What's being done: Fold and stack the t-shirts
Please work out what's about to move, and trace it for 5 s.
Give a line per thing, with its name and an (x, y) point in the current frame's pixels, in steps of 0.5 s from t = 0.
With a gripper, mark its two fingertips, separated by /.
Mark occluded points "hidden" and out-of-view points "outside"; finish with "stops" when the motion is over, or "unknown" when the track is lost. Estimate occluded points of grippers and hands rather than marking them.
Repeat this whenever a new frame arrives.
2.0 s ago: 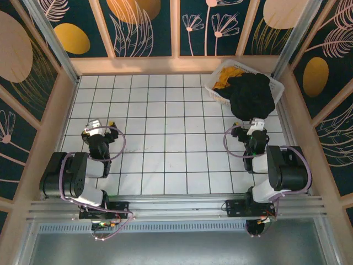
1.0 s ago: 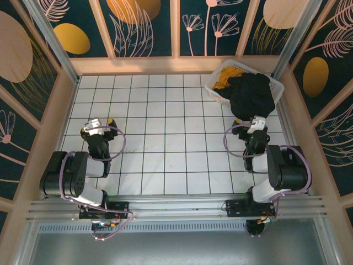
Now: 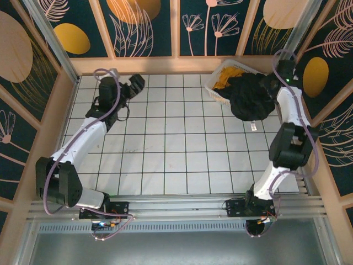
black t-shirt: (249, 96) (248, 96) (247, 80) (221, 56) (161, 126) (148, 132) (148, 132) (151, 133) (158, 138) (163, 139) (164, 140)
robot's left gripper: (125, 88)/(139, 78) (139, 93)/(151, 85) (137, 93)/(149, 85) (121, 96)/(135, 86) (87, 102)/(102, 88) (100, 137)/(113, 123) (91, 146)/(102, 131) (97, 144)/(102, 137) (95, 140)/(100, 135) (145, 150)/(156, 148) (149, 158)/(159, 159)
robot's right gripper: (266, 83)/(276, 95) (262, 96)/(262, 97) (266, 53)/(266, 54) (208, 15)/(208, 16) (123, 115)/(130, 113) (190, 105)/(199, 108) (201, 124)/(211, 127) (206, 132)/(206, 132) (216, 142)/(216, 143) (218, 135)/(224, 137) (217, 149)/(227, 152)

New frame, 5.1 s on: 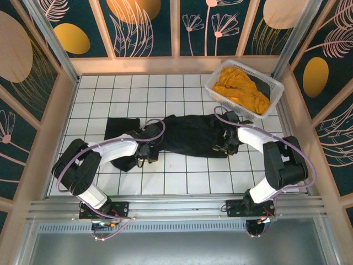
black t-shirt: (164, 140) (146, 128) (168, 113) (160, 112) (168, 134) (170, 134) (169, 133) (173, 125) (175, 106) (164, 102) (159, 107)
white laundry basket: (244, 89) (244, 89) (259, 85) stops
robot's left gripper: (148, 157)/(154, 157) (136, 147)/(136, 147) (150, 126)/(151, 126) (138, 116)/(139, 116) (119, 139)/(120, 138) (120, 140)/(120, 140) (121, 140)/(122, 140) (121, 135)/(121, 134) (106, 94)/(106, 94) (96, 96)/(96, 95) (59, 81)/(59, 81)
robot's right gripper: (216, 149)/(224, 152) (206, 113)/(206, 113) (227, 100)/(227, 100) (223, 100)/(223, 100) (229, 127)/(229, 128) (234, 114)/(239, 119) (226, 136)/(233, 140) (228, 129)/(228, 129) (240, 77)/(240, 77) (240, 88)/(240, 88) (261, 75)/(261, 75)

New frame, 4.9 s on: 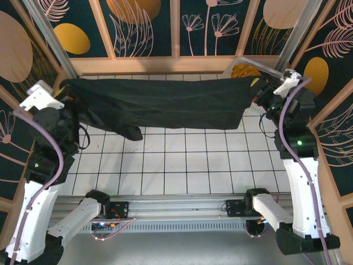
black t-shirt: (160, 103) (157, 118) (155, 124) (154, 124) (154, 124) (164, 127) (164, 128) (158, 110) (149, 87) (146, 83) (148, 97)
robot's left gripper: (66, 85)/(66, 85) (79, 73)/(82, 70) (95, 110)/(107, 99) (98, 136)/(108, 126) (95, 137)/(105, 126) (101, 145)/(108, 139) (111, 152)/(117, 147) (113, 134)/(113, 134) (71, 55)/(72, 55) (32, 58)/(32, 58) (68, 54)/(68, 54)
robot's right gripper: (256, 80)/(256, 80) (239, 64)/(239, 64) (215, 108)/(222, 113) (221, 135)/(228, 139) (225, 136)/(225, 136) (237, 131)/(237, 131) (236, 130)/(236, 130) (224, 122)/(224, 122) (231, 45)/(231, 45) (245, 52)/(246, 52) (222, 42)/(222, 43)

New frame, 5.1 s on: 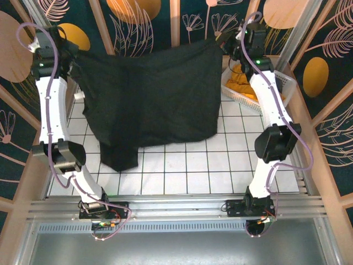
black t-shirt: (149, 101) (141, 55) (147, 121) (147, 121) (146, 121) (146, 121) (146, 122) (146, 122) (148, 122) (151, 123) (155, 121)
robot's left gripper: (68, 50)/(68, 50) (39, 61)/(39, 61) (93, 156)/(97, 144) (117, 181)/(124, 174) (123, 187)/(131, 182) (125, 177)/(125, 177) (122, 177)/(122, 177) (121, 177)/(121, 177) (120, 177)/(120, 176) (118, 178)/(119, 178) (121, 155)/(121, 155)
robot's right gripper: (219, 38)/(219, 38) (238, 48)/(238, 48) (223, 127)/(229, 134) (218, 129)/(226, 134) (214, 127)/(222, 131) (223, 132)/(230, 136) (223, 131)/(227, 134) (223, 133)/(229, 136) (224, 134)/(225, 135) (233, 139)/(233, 139) (227, 135)/(228, 135)

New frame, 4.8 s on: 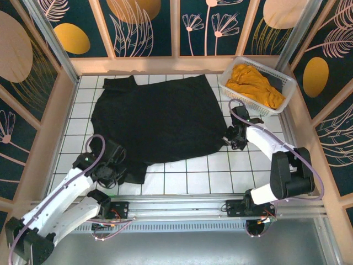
black t-shirt: (154, 125) (157, 114) (154, 113) (153, 112) (153, 113) (154, 114) (156, 120) (160, 130) stops
robot's left gripper: (119, 175)/(119, 175) (115, 128)/(115, 128) (104, 117)/(104, 117) (103, 119)/(104, 118) (97, 126)/(106, 118) (106, 142)/(108, 139) (99, 155)/(102, 152) (103, 148)/(109, 140) (123, 156)/(126, 147) (125, 152)/(127, 145) (126, 145)/(127, 145)
robot's right gripper: (230, 143)/(230, 143) (225, 115)/(225, 115) (221, 105)/(221, 105) (218, 101)/(218, 101) (219, 101)/(224, 105) (216, 116)/(217, 116) (221, 137)/(223, 137) (206, 130)/(213, 133) (186, 126)/(193, 129) stops

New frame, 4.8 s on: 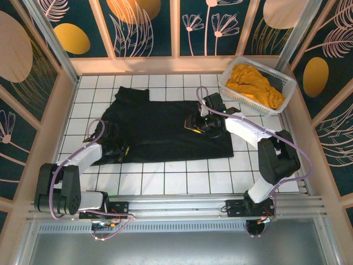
black t-shirt: (160, 130) (160, 130) (160, 130) (160, 130) (156, 135) (151, 142) stops
robot's left gripper: (127, 150)/(127, 150) (132, 126)/(132, 126) (136, 121)/(144, 117) (115, 137)/(118, 135) (105, 156)/(106, 153) (97, 129)/(101, 123) (107, 95)/(112, 91) (109, 93)/(117, 88) (115, 95)/(121, 92) (121, 98)/(122, 98) (120, 93)/(120, 93)
robot's right gripper: (186, 126)/(193, 129) (186, 123)/(192, 125) (187, 122)/(193, 125) (205, 133)/(208, 135) (207, 146)/(210, 147) (201, 129)/(207, 131) (201, 100)/(206, 103) (205, 106)/(210, 109) (205, 107)/(210, 110) (213, 110)/(219, 114) (212, 105)/(217, 108)

